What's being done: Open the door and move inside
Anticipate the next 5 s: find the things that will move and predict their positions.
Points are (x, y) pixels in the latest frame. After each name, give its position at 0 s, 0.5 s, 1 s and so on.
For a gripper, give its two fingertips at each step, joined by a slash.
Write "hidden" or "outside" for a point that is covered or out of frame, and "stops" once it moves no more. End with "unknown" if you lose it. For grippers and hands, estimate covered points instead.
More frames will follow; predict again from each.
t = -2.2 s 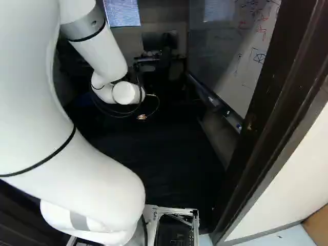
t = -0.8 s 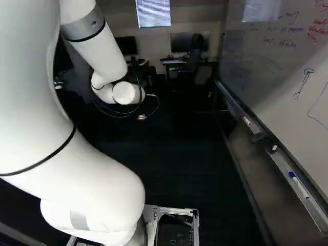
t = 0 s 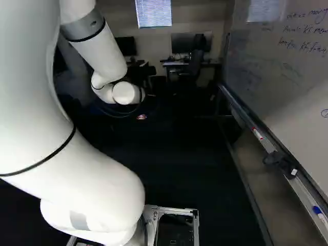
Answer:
black robot gripper: (155, 70)/(155, 84) (155, 70)/(155, 84) (155, 70)/(155, 84) (155, 70)/(155, 84) (155, 70)/(155, 84) (155, 70)/(155, 84) (155, 70)/(155, 84) (156, 71)/(156, 85) (156, 77)/(156, 91) (156, 85)/(156, 100) (157, 93)/(157, 108)

